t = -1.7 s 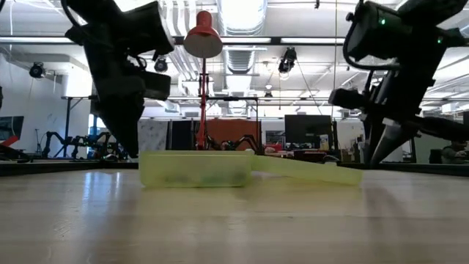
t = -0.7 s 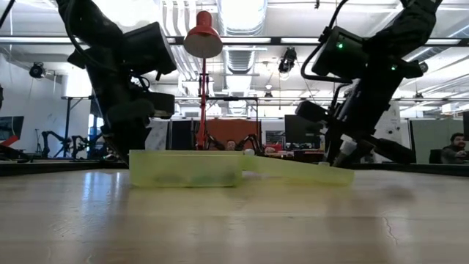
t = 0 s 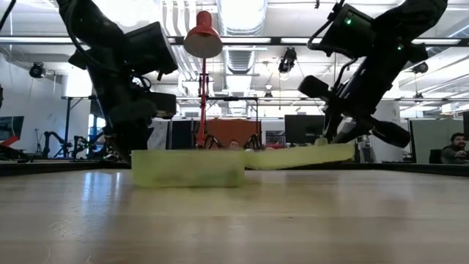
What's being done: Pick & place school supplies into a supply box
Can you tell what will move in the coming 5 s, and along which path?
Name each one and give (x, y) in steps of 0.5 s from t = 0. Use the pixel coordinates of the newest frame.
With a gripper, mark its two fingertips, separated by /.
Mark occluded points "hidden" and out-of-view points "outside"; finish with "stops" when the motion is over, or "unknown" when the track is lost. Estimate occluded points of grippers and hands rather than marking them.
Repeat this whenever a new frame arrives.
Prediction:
translucent yellow-green supply box: (230, 164) (229, 157) (233, 147) (247, 140) (239, 150) (236, 164) (246, 164) (258, 164) (266, 164) (262, 164) (261, 164)
robot's left gripper: (147, 181)/(147, 181) (148, 179)/(149, 179) (156, 173)/(156, 173) (175, 172)/(175, 172) (174, 176)/(174, 176) (141, 166)/(141, 166) (180, 151)/(181, 151) (199, 169)/(199, 169) (203, 147)/(203, 146) (215, 153)/(215, 153) (226, 181)/(226, 181)
robot's right gripper: (317, 153)/(321, 156) (317, 142)/(321, 144) (290, 105)/(293, 107) (268, 82)/(271, 86) (218, 111)/(221, 114) (206, 157)/(211, 160) (212, 146)/(217, 149) (229, 156)/(234, 158) (230, 156)/(234, 159) stops

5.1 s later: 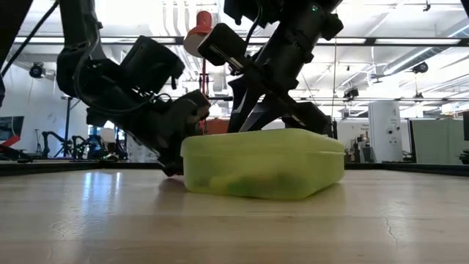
translucent yellow-green supply box: (263, 164) (267, 164) (272, 164) (287, 164) (295, 164) (303, 165) (327, 166) (336, 166) (339, 166) (346, 167) (372, 167)
robot's left gripper: (226, 182)/(226, 181) (188, 181)/(188, 181) (186, 154)/(186, 153) (207, 135)/(207, 134) (217, 143)/(217, 143) (238, 133)/(238, 133) (272, 143)/(272, 143) (259, 159)/(259, 158) (265, 152)/(265, 152) (284, 152)/(284, 152) (293, 154)/(293, 154)
robot's right gripper: (233, 156)/(238, 159) (232, 140)/(237, 143) (250, 136)/(255, 139) (252, 138)/(256, 141) (269, 110)/(272, 113) (296, 138)/(300, 140) (319, 145)/(323, 147) (320, 149)/(323, 150) (322, 150)/(325, 151) (327, 151)/(330, 153) (333, 159)/(337, 160)

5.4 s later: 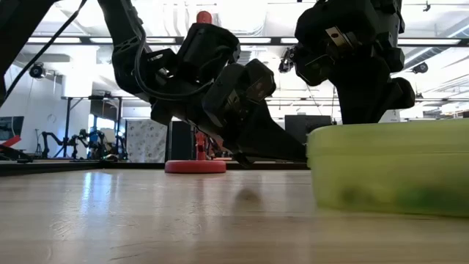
translucent yellow-green supply box: (410, 168) (403, 165) (399, 164) (400, 165) (409, 167) (418, 167) (424, 168) (415, 169) (407, 168) (374, 166) (353, 164)
robot's left gripper: (309, 155)/(309, 155) (303, 162)/(303, 162) (302, 163)/(302, 163) (297, 148)/(297, 148) (301, 149)/(301, 149) (322, 153)/(322, 153) (331, 163)/(331, 163) (329, 185)/(329, 185) (285, 170)/(285, 170) (291, 142)/(291, 142) (278, 158)/(278, 157)
robot's right gripper: (341, 164)/(344, 165) (331, 152)/(334, 154) (374, 120)/(377, 121) (372, 158)/(376, 158) (372, 160)/(375, 161) (383, 165)/(386, 165) (384, 168)/(387, 168) (378, 168)/(381, 169) (374, 168)/(377, 168) (330, 129)/(333, 130) (394, 148)/(399, 147)

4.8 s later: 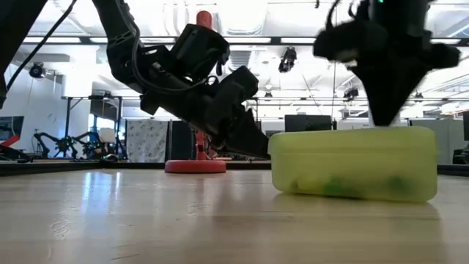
translucent yellow-green supply box: (354, 164) (351, 164) (336, 164) stops
robot's left gripper: (282, 155)/(282, 155) (277, 159)/(277, 159) (267, 163)/(267, 163) (239, 147)/(239, 147) (254, 157)/(254, 156) (266, 149)/(266, 148) (266, 168)/(266, 168) (246, 171)/(246, 171) (263, 145)/(263, 145) (256, 157)/(257, 157) (269, 165)/(269, 164)
robot's right gripper: (376, 125)/(380, 125) (360, 155)/(364, 154) (328, 139)/(332, 139) (299, 139)/(303, 140) (302, 153)/(306, 154) (298, 149)/(302, 150) stops

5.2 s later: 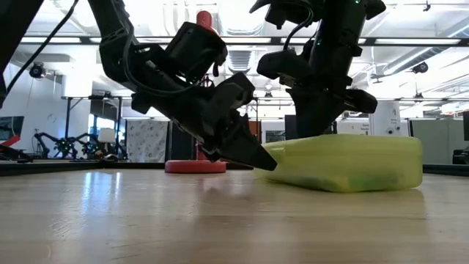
translucent yellow-green supply box: (339, 163) (341, 163) (341, 163) (341, 164) (346, 164) stops
robot's left gripper: (275, 160)/(275, 160) (280, 157)/(280, 157) (282, 159)/(282, 159) (274, 144)/(274, 144) (280, 155)/(280, 155) (285, 153)/(285, 153) (288, 173)/(288, 173) (278, 178)/(279, 178) (217, 102)/(217, 102) (184, 61)/(184, 61) (189, 54)/(189, 54)
robot's right gripper: (300, 148)/(304, 149) (300, 152)/(304, 153) (299, 155)/(303, 156) (299, 148)/(303, 149) (302, 149)/(306, 150) (304, 153)/(308, 154) (298, 149)/(302, 150) (296, 145)/(300, 146) (289, 103)/(292, 104) (311, 73)/(314, 75) (313, 120)/(316, 122)

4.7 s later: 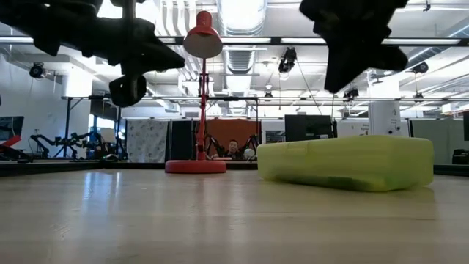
translucent yellow-green supply box: (346, 163) (347, 163) (349, 163) (350, 163) (353, 163) (357, 163) stops
robot's left gripper: (184, 64)/(184, 63) (190, 55)/(190, 54) (191, 64)/(191, 63) (193, 78)/(193, 77) (193, 83)/(193, 82) (197, 69)/(197, 68) (196, 71)/(197, 70) (197, 75)/(197, 74) (208, 106)/(208, 106) (286, 52)/(286, 51) (288, 58)/(288, 57)
robot's right gripper: (328, 90)/(331, 92) (312, 140)/(316, 141) (276, 132)/(279, 134) (295, 150)/(298, 151) (298, 124)/(301, 124) (339, 15)/(341, 18) (400, 45)/(400, 46) (445, 94)/(444, 93) (441, 94)/(440, 93) (440, 94)/(439, 93) (437, 90)/(439, 92)

